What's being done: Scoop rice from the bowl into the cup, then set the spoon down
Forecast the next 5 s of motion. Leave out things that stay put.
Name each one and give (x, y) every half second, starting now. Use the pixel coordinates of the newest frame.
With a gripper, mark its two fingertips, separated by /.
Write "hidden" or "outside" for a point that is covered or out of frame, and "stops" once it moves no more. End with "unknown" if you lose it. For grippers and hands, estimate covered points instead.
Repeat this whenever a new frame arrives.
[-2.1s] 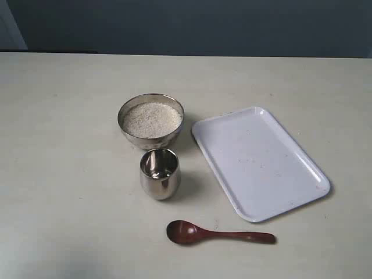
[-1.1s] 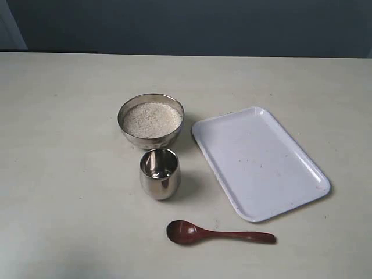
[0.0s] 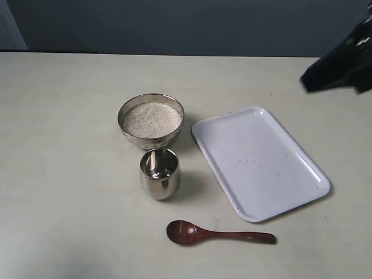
dark red wooden spoon: (221, 234) (221, 234) (221, 234) (221, 234) (221, 234) (221, 234) (221, 234) (220, 234) (219, 233) (223, 190) (222, 112)
robot's right gripper: (297, 95)/(302, 87) (247, 256)/(248, 242) (259, 275)/(260, 262) (264, 272)/(265, 259) (255, 262)/(258, 249) (235, 273)/(236, 259) (234, 257)/(234, 233) (243, 261)/(244, 236) (245, 258)/(245, 238) (254, 252)/(256, 240) (260, 106)/(263, 95)

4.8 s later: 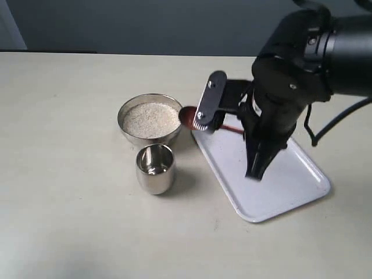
dark red wooden spoon: (228, 126) (213, 92) (192, 103) (187, 109) (182, 115) (175, 103) (178, 92) (181, 88) (176, 89) (170, 87) (163, 85)
robot's right gripper: (257, 150)/(260, 140) (244, 99)/(245, 89) (218, 92)/(214, 83) (207, 93)/(202, 85) (207, 106)/(203, 98) (204, 98)/(200, 90) (200, 84)/(196, 76) (202, 70)/(196, 64) (197, 71)/(190, 66) (189, 72)/(182, 68) (183, 58)/(175, 54)

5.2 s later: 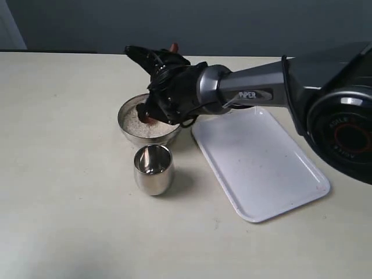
dark red wooden spoon: (160, 85) (157, 91) (158, 84) (174, 97) (169, 99) (162, 113) (160, 122) (161, 124) stops
robot's right gripper: (174, 63)/(166, 59) (173, 72)/(165, 69) (183, 68)/(176, 64) (204, 78)/(197, 73) (205, 80)/(198, 74) (200, 88)/(193, 81) (201, 103)/(194, 97) (196, 106)/(189, 99) (191, 102)/(184, 95) (196, 99)/(189, 92) (203, 112)/(198, 103)

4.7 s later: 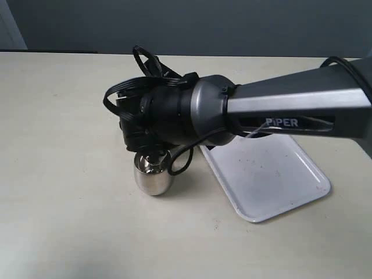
dark red wooden spoon: (161, 124) (162, 128) hidden hidden (187, 116) (234, 98) (257, 117) (256, 151) (248, 152) (241, 154) (240, 154)
robot's right gripper: (198, 104)/(192, 96) (213, 120)/(208, 111) (211, 117)/(206, 108) (213, 111)/(209, 102) (223, 131)/(227, 120) (245, 128)/(254, 122) (264, 148)/(273, 144) (266, 177)/(274, 173) (255, 170)/(263, 166) (253, 171)/(266, 165) (274, 59)/(274, 59)

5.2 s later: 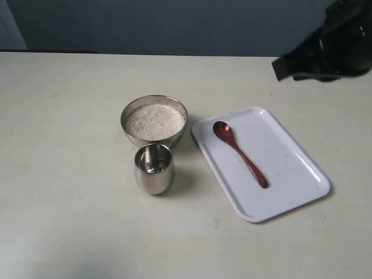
robot's right gripper: (298, 77)/(298, 77) (312, 101)/(312, 101) outside outside outside stops

